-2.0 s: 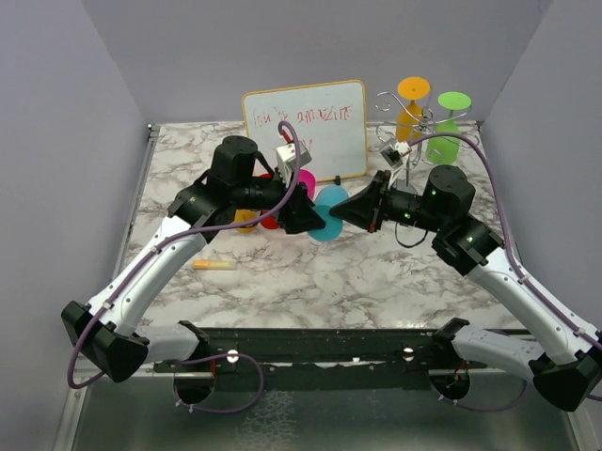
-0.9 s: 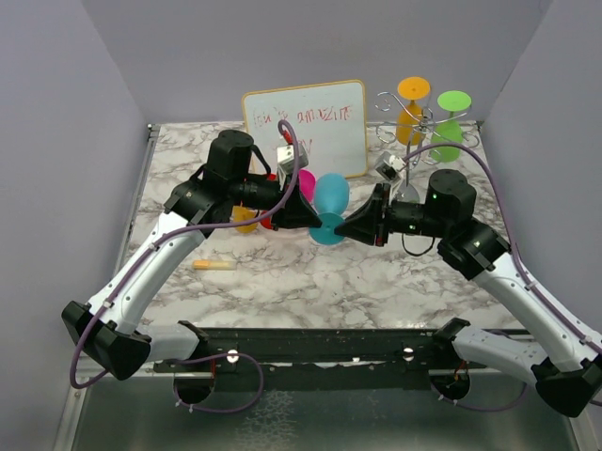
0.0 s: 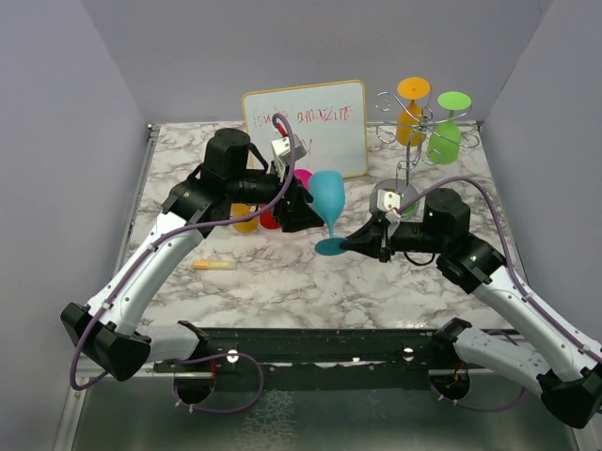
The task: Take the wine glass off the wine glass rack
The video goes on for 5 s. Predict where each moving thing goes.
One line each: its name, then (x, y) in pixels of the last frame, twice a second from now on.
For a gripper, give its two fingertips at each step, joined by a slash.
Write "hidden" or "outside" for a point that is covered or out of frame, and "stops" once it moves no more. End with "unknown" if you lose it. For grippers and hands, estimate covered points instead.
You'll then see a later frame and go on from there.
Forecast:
blue wine glass: (327, 204) (323, 216) (320, 227) (321, 227) (318, 229) (315, 228) (305, 228) (282, 232) (259, 235) (247, 233) (244, 231)
robot's left gripper: (313, 198)/(324, 219) (299, 172)/(316, 189) (312, 190)/(316, 203) (313, 199)/(312, 210) (313, 207)/(312, 211) (308, 217)/(308, 218) (308, 214)/(308, 214) (295, 212)/(295, 212) (261, 237)/(261, 237) (259, 221)/(259, 221) (256, 221)/(256, 221)
robot's right gripper: (340, 243)/(340, 242) (342, 257)/(342, 256) (347, 270)/(347, 269) (347, 270)/(347, 270) (346, 270)/(346, 270) (347, 269)/(346, 262) (348, 264)/(347, 251) (351, 255)/(353, 240) (350, 206)/(359, 199) (355, 198)/(366, 193) (356, 194)/(369, 187)

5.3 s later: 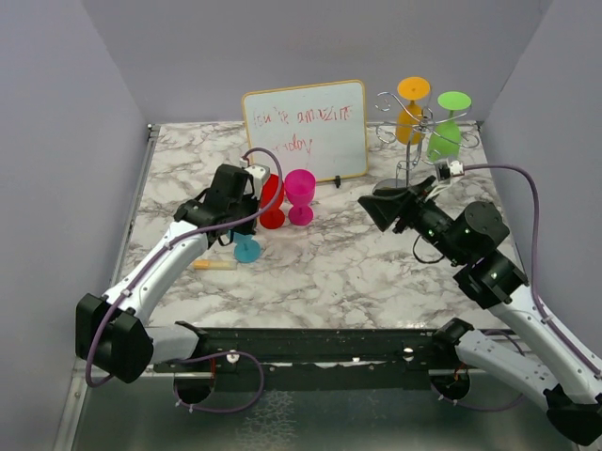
robot's left gripper: (254, 223)/(255, 223) (253, 219)/(255, 220) (248, 211)/(267, 218) (240, 194)/(266, 202) (241, 191)/(269, 199) (242, 194)/(270, 201) stops
robot's right gripper: (361, 196)/(375, 190) (363, 198)/(377, 191) (371, 195)/(394, 189) (426, 178)/(453, 190) (430, 164)/(469, 174) (475, 102)/(515, 116) (487, 89)/(506, 110) (470, 90)/(477, 103) (465, 97)/(469, 103) (465, 95)/(468, 102) (462, 92)/(465, 97)

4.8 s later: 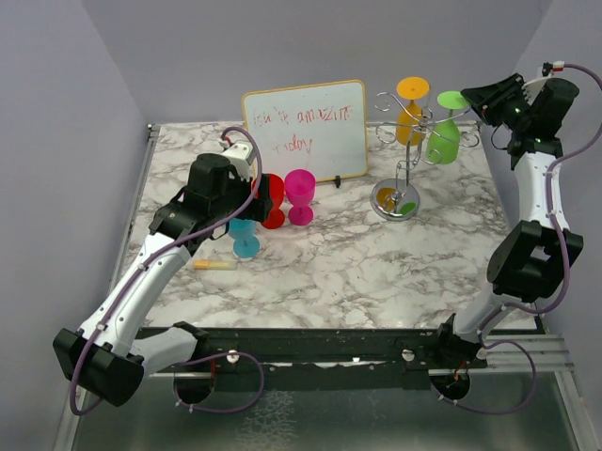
green wine glass: (446, 132) (441, 129) (468, 128) (467, 131) (458, 128) (454, 118) (468, 114) (487, 110) (495, 126) (497, 156) (470, 196)
robot's right gripper: (463, 92)/(466, 98) (462, 94)/(463, 97) (476, 99)/(477, 100) (475, 117)/(475, 117) (470, 111)/(470, 111) (467, 104)/(467, 104) (483, 91)/(483, 91) (499, 97)/(499, 97) (510, 105)/(510, 105) (505, 144)/(505, 144) (478, 189)/(478, 189)

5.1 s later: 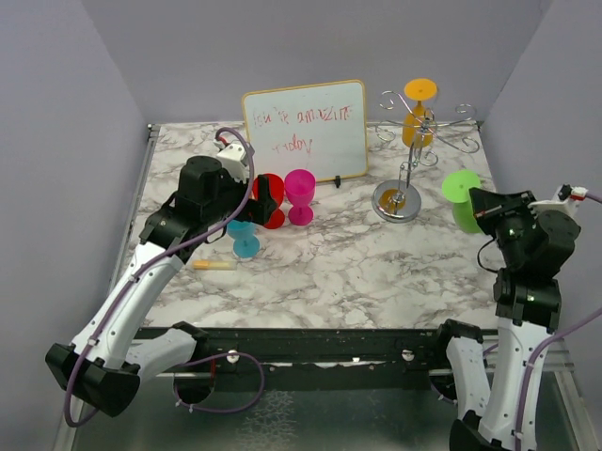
green wine glass: (467, 202) (410, 211) (368, 236) (340, 232) (337, 224) (336, 220) (337, 216) (338, 219) (327, 226) (323, 237) (319, 247)
robot's left gripper: (246, 195)/(277, 204) (257, 195)/(287, 206) (304, 203)/(320, 218) (333, 232)/(335, 240) (335, 237)/(335, 237) (335, 235)/(335, 235) (330, 224)/(335, 240) (287, 181)/(309, 196) (298, 185)/(312, 197) (308, 208)/(308, 221) (304, 226)/(301, 233)
robot's right gripper: (473, 189)/(473, 190) (417, 200)/(417, 200) (380, 227)/(380, 227) (349, 228)/(349, 228) (345, 230)/(346, 225) (342, 240)/(343, 238) (345, 240)/(345, 239) (350, 252)/(350, 251) (352, 269)/(352, 269) (356, 280)/(356, 280) (356, 286)/(356, 285)

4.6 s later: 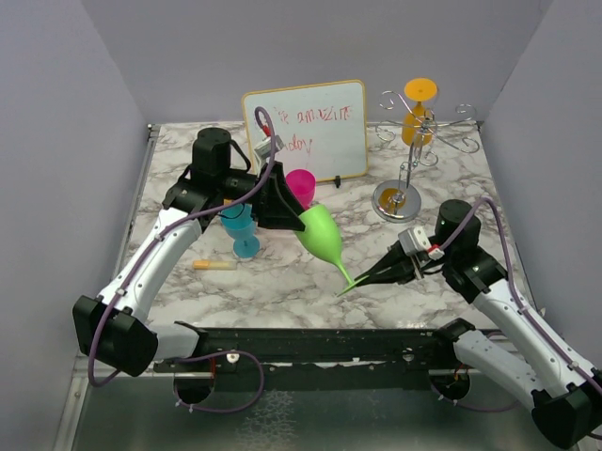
green wine glass: (323, 241) (318, 249) (319, 246) (319, 244) (319, 243) (319, 234) (309, 222) (298, 223) (289, 228) (279, 231) (276, 231)
robot's left gripper: (308, 215)/(305, 225) (303, 229)/(301, 234) (308, 235)/(304, 241) (305, 242)/(305, 242) (306, 241)/(306, 241) (310, 233)/(310, 233) (303, 222)/(303, 222) (315, 227)/(315, 227) (299, 224)/(299, 224) (290, 230)/(290, 230) (287, 232)/(287, 232)
robot's right gripper: (356, 282)/(356, 282) (356, 286)/(356, 285) (355, 282)/(354, 281) (354, 280)/(352, 274) (354, 278)/(350, 266) (356, 278)/(352, 253) (356, 244)/(365, 217) (350, 202)/(369, 185) (373, 191)/(396, 180) (369, 189)/(393, 177) (368, 194)/(394, 181)

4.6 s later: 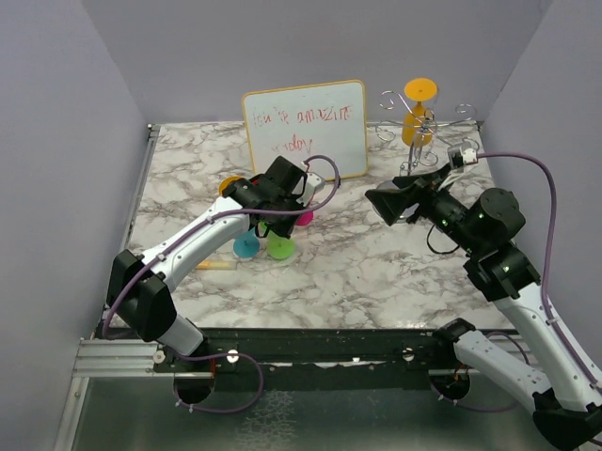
robot's left gripper: (290, 232)/(290, 232) (287, 232)/(287, 232) (286, 231)/(287, 231) (284, 226)/(289, 230) (280, 210)/(296, 222) (273, 190)/(297, 203) (273, 185)/(298, 199) (274, 188)/(300, 201) (274, 191)/(299, 205) (270, 194)/(297, 208) (270, 195)/(297, 209)
robot's right gripper: (369, 189)/(394, 177) (368, 194)/(394, 182) (367, 194)/(393, 182) (367, 194)/(393, 182) (363, 188)/(391, 180) (373, 187)/(399, 183) (387, 160)/(421, 159) (403, 123)/(443, 129) (414, 102)/(448, 112) (433, 88)/(451, 99) (427, 86)/(437, 94)

